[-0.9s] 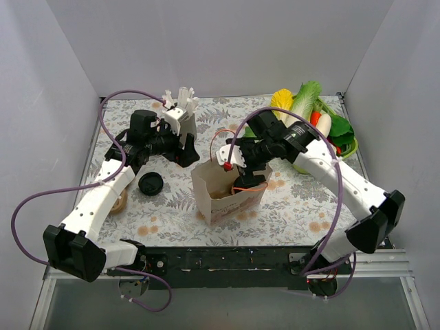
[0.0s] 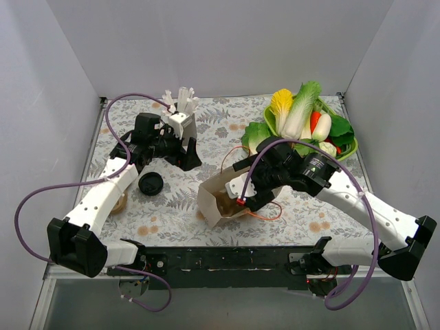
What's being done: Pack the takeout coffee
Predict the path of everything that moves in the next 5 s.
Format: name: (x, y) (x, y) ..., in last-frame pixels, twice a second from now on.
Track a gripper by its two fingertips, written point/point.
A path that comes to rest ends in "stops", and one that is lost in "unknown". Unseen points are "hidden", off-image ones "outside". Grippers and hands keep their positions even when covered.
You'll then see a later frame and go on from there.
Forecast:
paper bag with orange handles: (236, 193) (230, 184) stops
robot's left gripper: (186, 152)/(201, 162) (162, 113)/(184, 121) (153, 88)/(172, 91) (159, 87)/(169, 87) (162, 85)/(172, 86) (164, 88)/(172, 88) (166, 90)/(172, 90) (165, 92)/(169, 92) (165, 87)/(167, 87) (165, 82)/(166, 82) (158, 74)/(167, 75)
robot's right gripper: (250, 194)/(239, 169) (233, 168)/(227, 141) (222, 99)/(241, 69) (242, 114)/(261, 94) (245, 112)/(265, 93) (246, 113)/(266, 94) (246, 113)/(267, 94) (247, 114)/(267, 95) (246, 116)/(266, 97) (246, 118)/(265, 99) (245, 119)/(264, 100)

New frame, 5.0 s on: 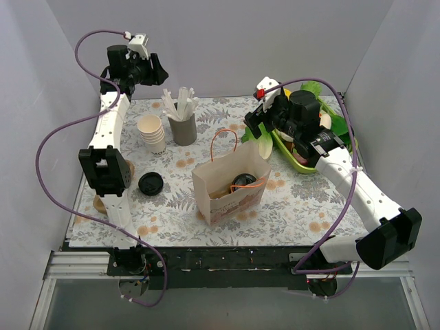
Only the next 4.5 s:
white wrapped straw: (174, 111) (174, 111) (174, 111) (174, 111) (166, 94) (165, 97) (174, 126) (187, 161) (194, 153) (202, 157)
robot's left gripper: (158, 73)/(167, 74) (160, 81)/(168, 81) (162, 87)/(169, 87) (166, 88)/(167, 88) (160, 72)/(161, 72) (145, 41)/(146, 41) (146, 69)/(147, 70) (169, 129)/(170, 130) (179, 116)/(179, 116) (193, 125)/(195, 133)
robot's right gripper: (245, 119)/(264, 100) (245, 120)/(264, 101) (245, 120)/(264, 101) (245, 121)/(264, 102) (245, 121)/(264, 102) (245, 120)/(264, 101) (262, 115)/(283, 96) (278, 123)/(300, 104) (282, 129)/(304, 110) (282, 132)/(304, 113)

